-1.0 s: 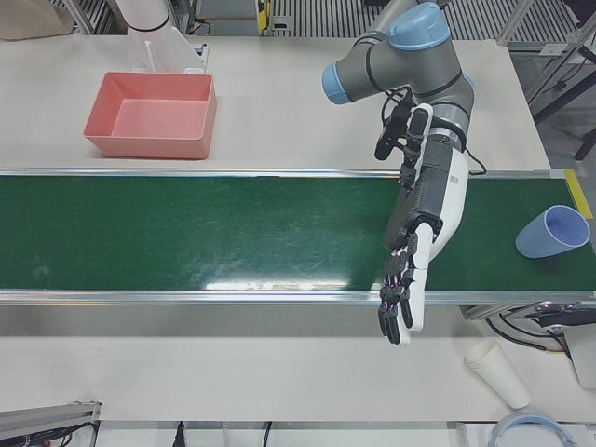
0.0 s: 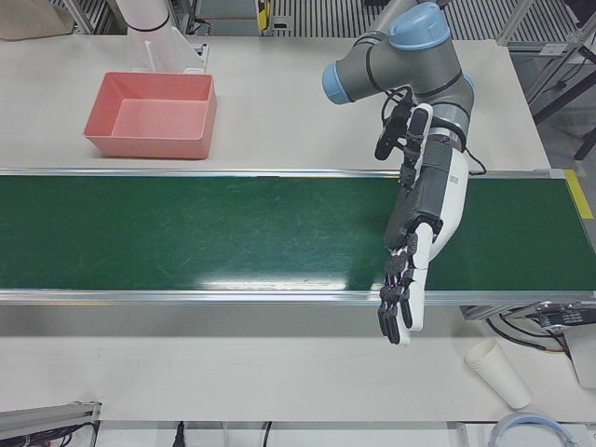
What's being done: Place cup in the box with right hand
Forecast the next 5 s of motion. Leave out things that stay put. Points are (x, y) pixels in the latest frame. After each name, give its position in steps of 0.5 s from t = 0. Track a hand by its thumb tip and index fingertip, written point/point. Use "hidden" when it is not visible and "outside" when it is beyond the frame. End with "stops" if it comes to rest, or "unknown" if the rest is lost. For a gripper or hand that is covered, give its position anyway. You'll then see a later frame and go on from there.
blue plastic cup: hidden (336, 229) (275, 229) (205, 229) (136, 228) (92, 228) hidden hidden hidden hidden hidden

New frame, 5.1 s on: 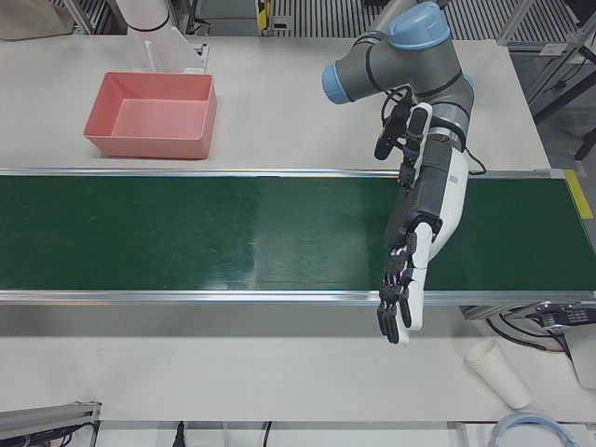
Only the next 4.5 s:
blue plastic cup: hidden hidden hidden hidden hidden hidden hidden (129, 111) (135, 104) (139, 99)
left robot hand: outside outside outside outside outside outside outside (63, 1)/(79, 52) (39, 1)/(50, 59) outside

